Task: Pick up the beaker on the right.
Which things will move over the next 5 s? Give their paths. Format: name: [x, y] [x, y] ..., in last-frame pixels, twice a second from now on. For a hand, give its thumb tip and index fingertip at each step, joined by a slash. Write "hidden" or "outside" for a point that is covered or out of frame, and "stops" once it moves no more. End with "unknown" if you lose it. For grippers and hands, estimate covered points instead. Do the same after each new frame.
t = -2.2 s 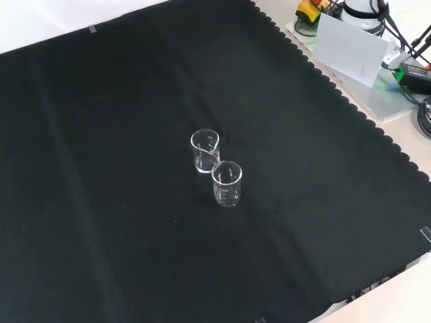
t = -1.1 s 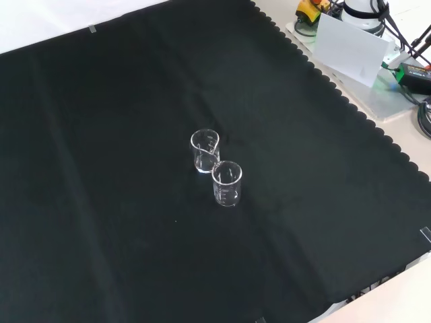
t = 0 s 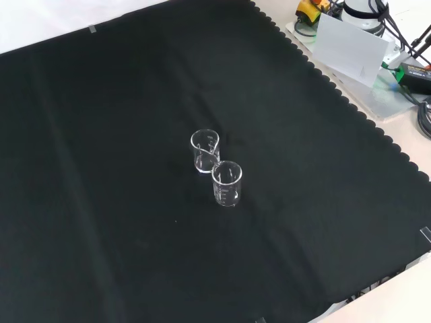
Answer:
white and black robot hand: outside [220, 13]/[166, 3] [220, 45]/[168, 42] [217, 62]/[167, 61] [218, 74]/[167, 76] [218, 83]/[167, 85] [214, 89]/[163, 90] [218, 97]/[165, 103] [221, 101]/[168, 111] [223, 105]/[169, 118] [224, 109]/[172, 124]

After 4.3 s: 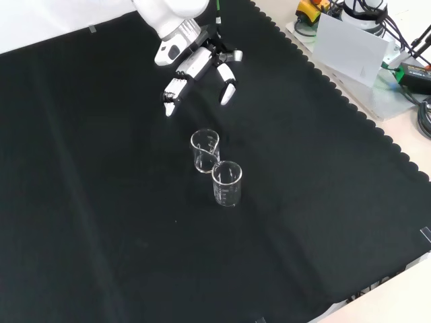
white and black robot hand: [222, 104]/[168, 115] [223, 107]/[171, 121] [224, 113]/[173, 128] [225, 118]/[174, 133] [226, 122]/[175, 138] [228, 127]/[178, 144] [226, 128]/[179, 144] [224, 127]/[180, 143] [225, 128]/[178, 145] [227, 131]/[177, 148] [229, 133]/[175, 150]

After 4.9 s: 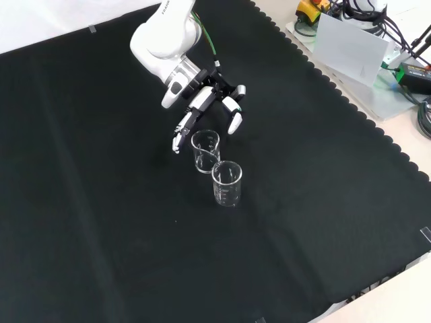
white and black robot hand: [229, 133]/[175, 149] [229, 135]/[176, 151] [229, 138]/[176, 153] [230, 141]/[177, 155] [229, 143]/[178, 158] [228, 144]/[182, 161] [227, 145]/[187, 163] [227, 146]/[187, 164] [228, 148]/[187, 166] [230, 148]/[195, 160] [230, 146]/[200, 154]

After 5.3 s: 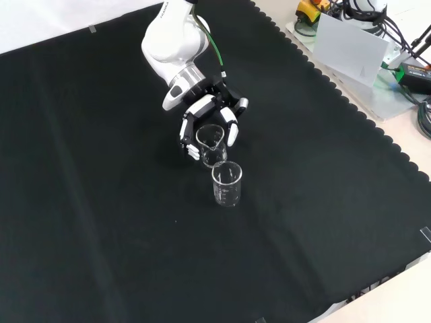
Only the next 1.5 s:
clear glass beaker: [211, 146] [209, 141] [212, 136] [213, 133]
white and black robot hand: [229, 145]/[199, 151] [227, 141]/[197, 147] [230, 137]/[199, 143] [232, 134]/[201, 140]

